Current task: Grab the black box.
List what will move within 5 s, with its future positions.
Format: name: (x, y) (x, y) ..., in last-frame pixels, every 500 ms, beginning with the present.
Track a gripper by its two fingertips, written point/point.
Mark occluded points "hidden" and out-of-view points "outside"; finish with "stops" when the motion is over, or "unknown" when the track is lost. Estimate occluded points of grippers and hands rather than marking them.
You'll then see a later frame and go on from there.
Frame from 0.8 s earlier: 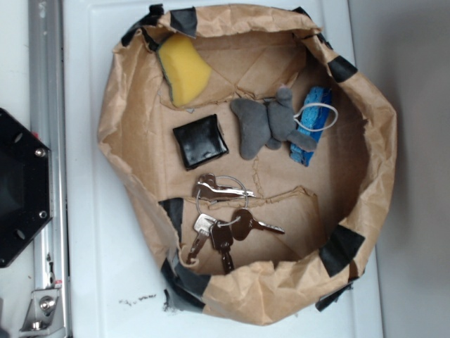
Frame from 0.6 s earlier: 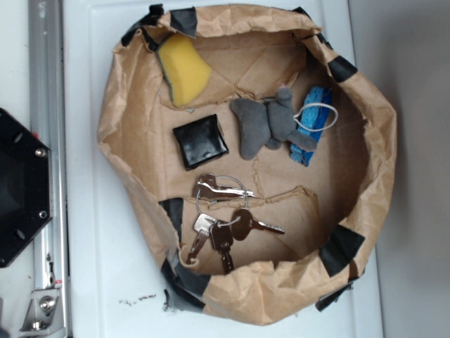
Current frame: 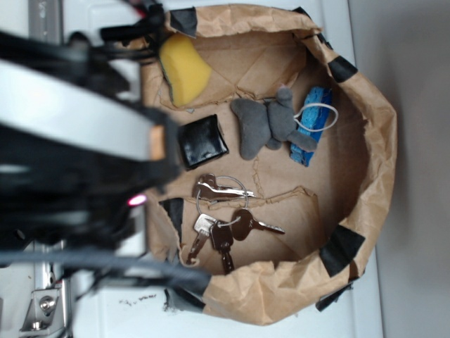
robot gripper: (98, 208)/(105, 88) (160, 196)/(164, 79) (203, 196)/(205, 80) (217, 193)/(221, 86) (210, 184)/(217, 91) (204, 175)/(213, 94) (199, 176)/(205, 101) (205, 185)/(214, 112) (208, 188)/(219, 115) stops

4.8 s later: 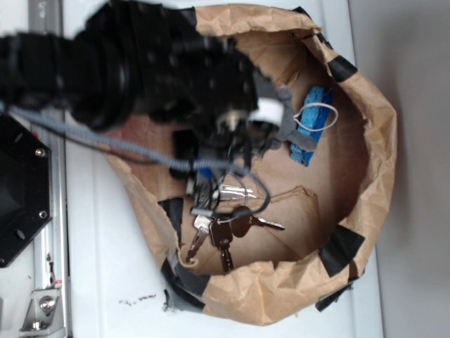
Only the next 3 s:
robot gripper: (205, 187)/(218, 113) (207, 186)/(220, 112) (210, 184)/(222, 110) (213, 183)/(225, 109) (201, 187)/(213, 114) (187, 193)/(198, 120) (181, 196)/(192, 123)

